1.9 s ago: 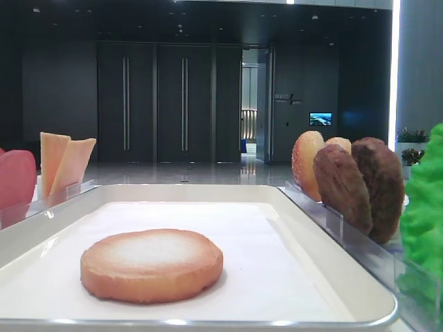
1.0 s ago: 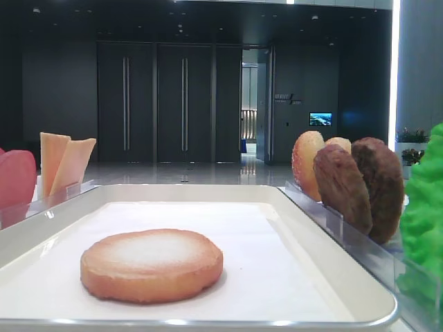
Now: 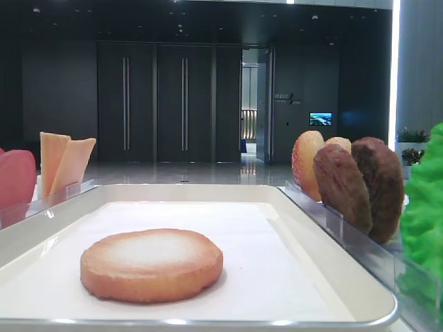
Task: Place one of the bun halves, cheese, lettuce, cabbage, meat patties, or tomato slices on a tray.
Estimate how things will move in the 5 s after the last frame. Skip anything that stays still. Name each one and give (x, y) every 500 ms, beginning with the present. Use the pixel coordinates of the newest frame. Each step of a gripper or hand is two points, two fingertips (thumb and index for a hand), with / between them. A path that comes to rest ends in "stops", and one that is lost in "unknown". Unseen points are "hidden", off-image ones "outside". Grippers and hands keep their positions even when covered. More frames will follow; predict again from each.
green lettuce leaf: (435, 207) (435, 207) (435, 207) (435, 207) (435, 207) (435, 207) (437, 199) (439, 191) (412, 176) (293, 135) (175, 94)

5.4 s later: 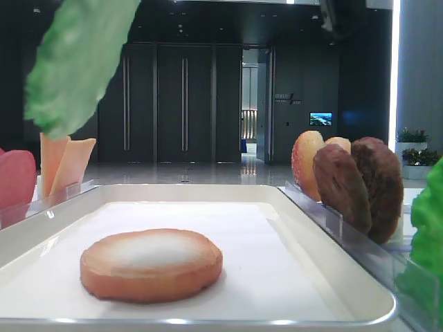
green lettuce leaf: (80, 61) (64, 98) (62, 150) (81, 185) (103, 206) (121, 223) (135, 233) (148, 238) (155, 244) stops
toasted bun half: (152, 266) (152, 266) (152, 266) (152, 266) (152, 266) (153, 265) (159, 265) (166, 264) stops
robot's right gripper: outside (110, 41)/(111, 44) (107, 100)/(108, 101) (120, 130)/(121, 132) (135, 154)/(136, 155) (156, 178)/(157, 179) (181, 202)/(183, 202) (193, 208)/(196, 209) (173, 202)/(228, 229) (171, 37)/(226, 88) (324, 55)/(376, 89)

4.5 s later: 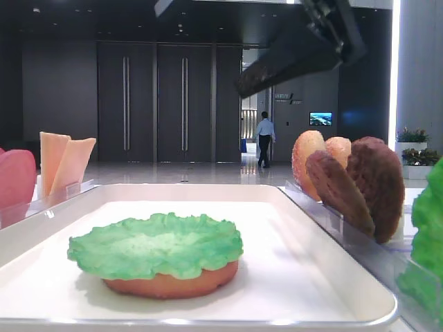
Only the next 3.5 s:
human hand with wristwatch on the right: outside outside outside outside (1, 59)/(1, 68) (14, 89)/(19, 104) (7, 85)/(12, 96) outside
robot's right gripper: (174, 31)/(228, 83) (333, 59)/(385, 93) outside stops

